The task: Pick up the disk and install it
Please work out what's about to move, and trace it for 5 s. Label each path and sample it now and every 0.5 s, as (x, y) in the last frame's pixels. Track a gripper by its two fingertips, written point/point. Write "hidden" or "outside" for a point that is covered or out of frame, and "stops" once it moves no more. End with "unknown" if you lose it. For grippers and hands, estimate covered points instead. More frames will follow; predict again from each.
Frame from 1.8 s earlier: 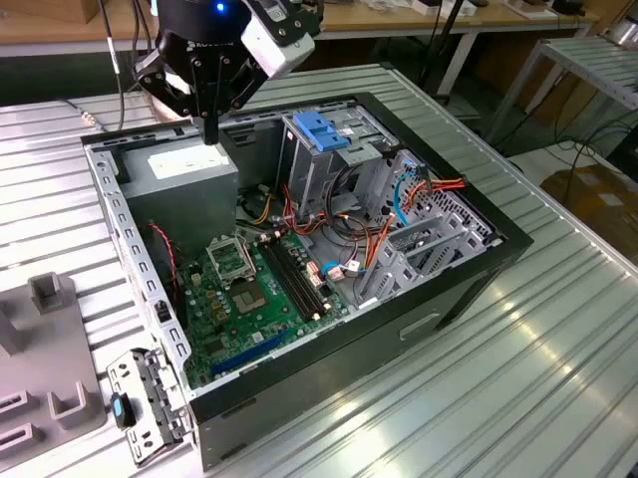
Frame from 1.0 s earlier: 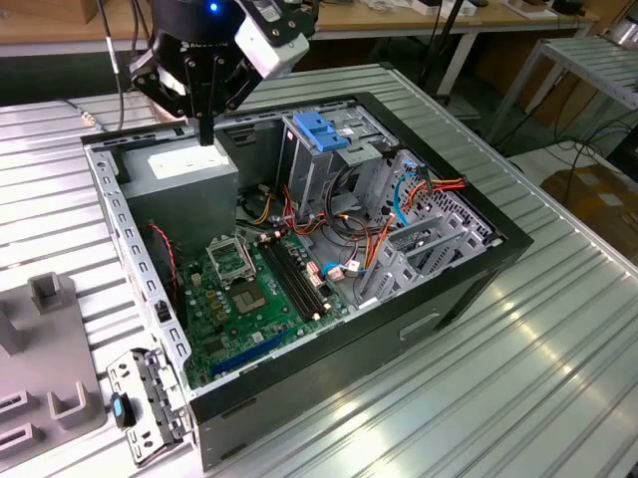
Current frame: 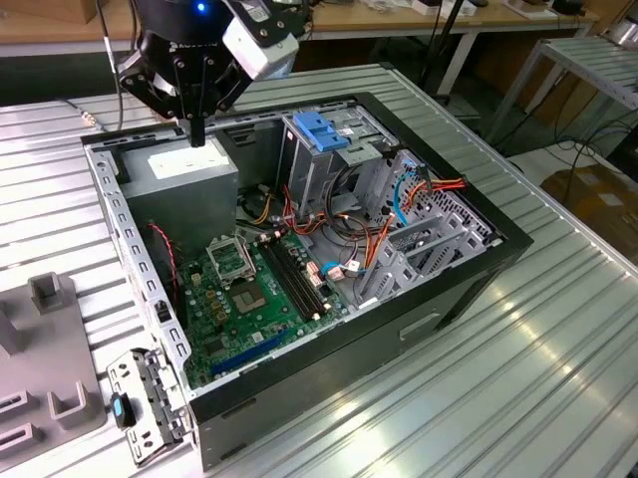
gripper: (199, 145)/(198, 145) (193, 147)/(192, 147) (188, 148)/(187, 148) (182, 148)/(181, 149) (178, 149)/(178, 149) (173, 150)/(172, 150) (169, 151)/(169, 151) (165, 151)/(165, 152) (162, 152)/(161, 152) (158, 153)/(157, 153) (151, 154)/(151, 154)

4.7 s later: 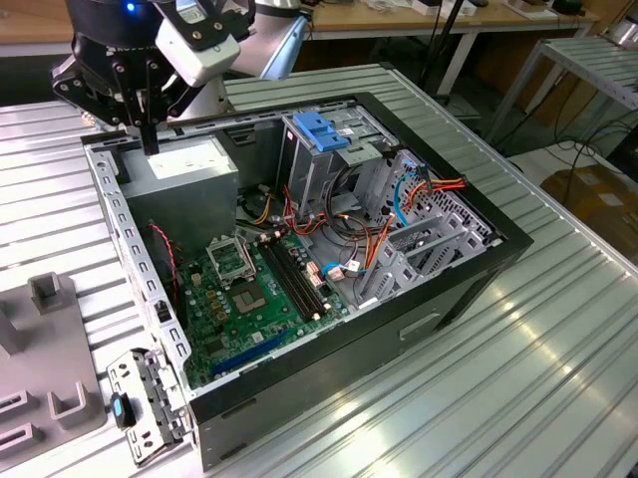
gripper: (155, 153)/(154, 153) (149, 154)/(149, 154) (142, 155)/(142, 155) (134, 154)/(133, 154) (128, 155)/(127, 155) (116, 156)/(115, 156) (108, 159)/(108, 159) (94, 161)/(93, 161) (82, 163)/(82, 163) (74, 165)/(74, 165) (65, 166)/(64, 167)

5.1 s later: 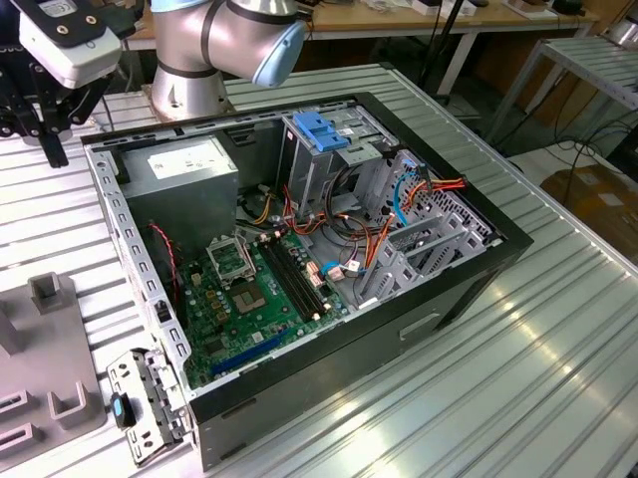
gripper: (64, 167)/(63, 167) (56, 168)/(55, 168) (47, 170)/(46, 170) (38, 171)/(38, 172) (30, 173)/(30, 173) (23, 174)/(22, 175) (12, 177)/(11, 177) (4, 178)/(3, 178) outside outside outside

